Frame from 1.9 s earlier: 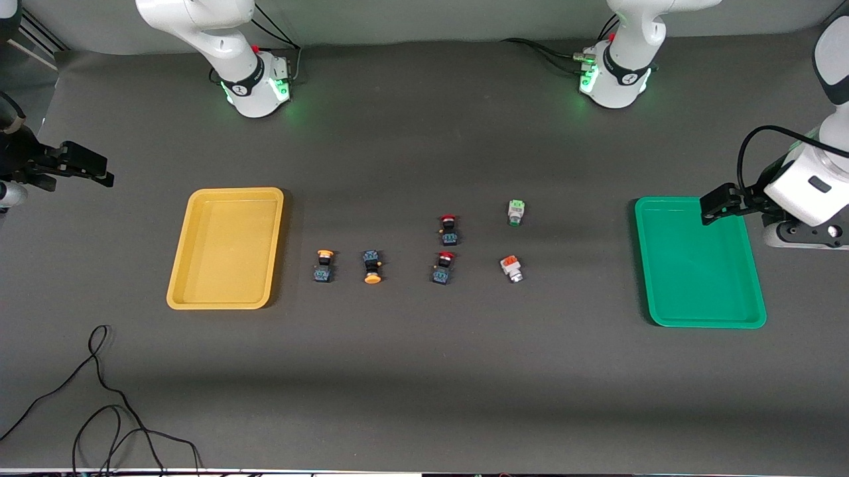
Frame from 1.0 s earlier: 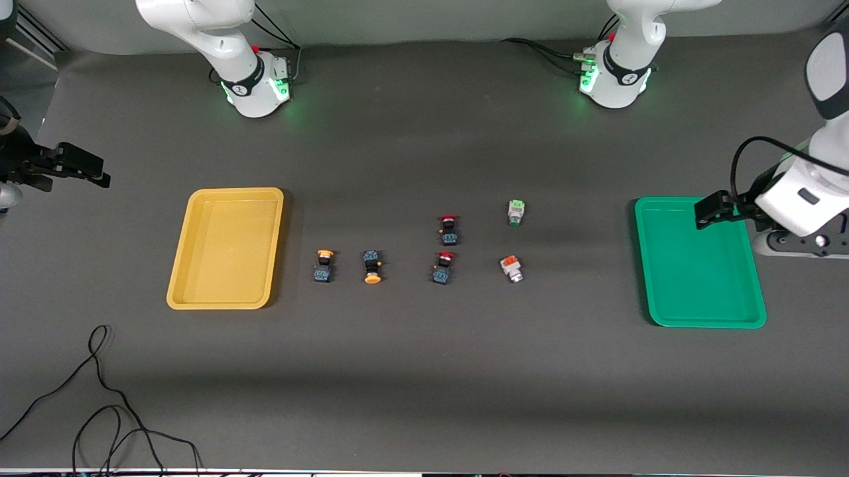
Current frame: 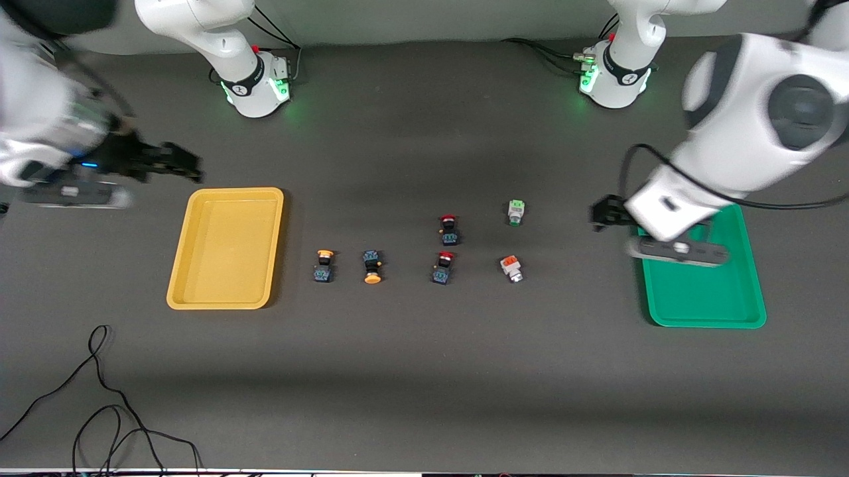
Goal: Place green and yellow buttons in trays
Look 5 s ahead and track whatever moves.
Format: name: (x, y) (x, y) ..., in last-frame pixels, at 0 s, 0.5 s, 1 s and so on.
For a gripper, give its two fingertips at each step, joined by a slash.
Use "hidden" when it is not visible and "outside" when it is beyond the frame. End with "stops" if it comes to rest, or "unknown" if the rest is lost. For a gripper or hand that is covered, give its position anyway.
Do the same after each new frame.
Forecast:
yellow-capped black button: (324, 265) (324, 265) (324, 265) (324, 265) (323, 265) (315, 259) (238, 236) (233, 244) (240, 251) (245, 256) (245, 256)
green and white button: (516, 212) (516, 212) hidden hidden (516, 212) hidden (512, 212) (511, 215) hidden hidden (677, 266)
robot's left gripper: (597, 227)/(647, 233) (502, 195)/(548, 202) (482, 202)/(523, 208) (491, 208)/(527, 214) (492, 207)/(525, 214) (491, 210)/(522, 217) (500, 214)/(514, 217) (502, 215)/(516, 218) (556, 227)/(574, 231) (655, 256)/(672, 257) (663, 270)/(679, 270)
robot's right gripper: (152, 178)/(201, 179) (237, 224)/(280, 225) (275, 245)/(311, 246) (302, 260)/(335, 261) (311, 268)/(333, 268) (306, 261)/(321, 262) (225, 237)/(243, 237) (226, 247)/(242, 246) (238, 257)/(252, 257) (230, 257)/(258, 255) (201, 239)/(239, 237)

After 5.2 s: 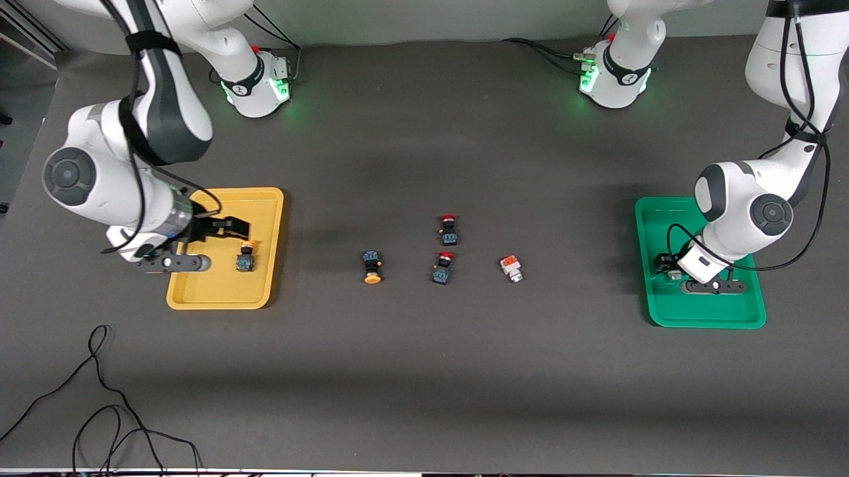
yellow-capped black button: (371, 266) (371, 266) (371, 266) (371, 266) (356, 265) (296, 260) (237, 256) (191, 253) (200, 258) (207, 261) (213, 264)
white button with orange block: (511, 269) (511, 269) (511, 269) (511, 269) (511, 269) hidden hidden hidden hidden (686, 275) (730, 277)
robot's left gripper: (660, 272)/(683, 272) (663, 271)/(698, 272) (656, 276)/(694, 278) (578, 274)/(615, 278) (520, 276)/(555, 270) (494, 281)/(526, 271) (491, 277)/(520, 269) (499, 273)/(513, 269) (555, 271)/(572, 269) (685, 277)/(703, 279) (716, 277)/(734, 280)
robot's right gripper: (206, 238)/(246, 237) (289, 242)/(328, 245) (340, 250)/(376, 251) (358, 260)/(391, 260) (364, 262)/(380, 263) (341, 254)/(357, 256) (234, 237)/(253, 239) (184, 246)/(202, 246) (194, 256)/(211, 254) (199, 261)/(215, 259) (206, 262)/(222, 260)

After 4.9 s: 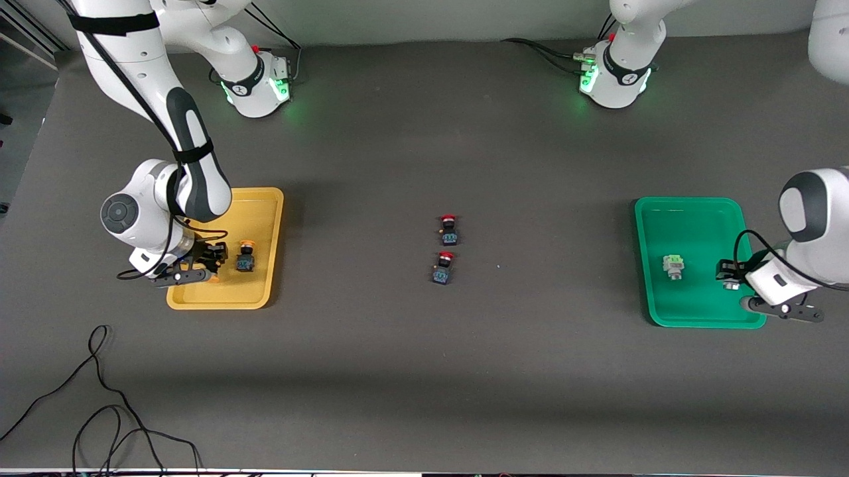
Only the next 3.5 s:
robot's left gripper: (719, 276)/(737, 280) (716, 277)/(731, 280) (711, 275)/(746, 281) (732, 268)/(773, 276) (729, 247)/(777, 259) (696, 226)/(749, 236) (676, 221)/(729, 230) (696, 207)/(753, 214)
robot's right gripper: (206, 262)/(221, 260) (199, 265)/(229, 261) (177, 259)/(204, 256) (123, 234)/(160, 231) (53, 205)/(105, 203) stops

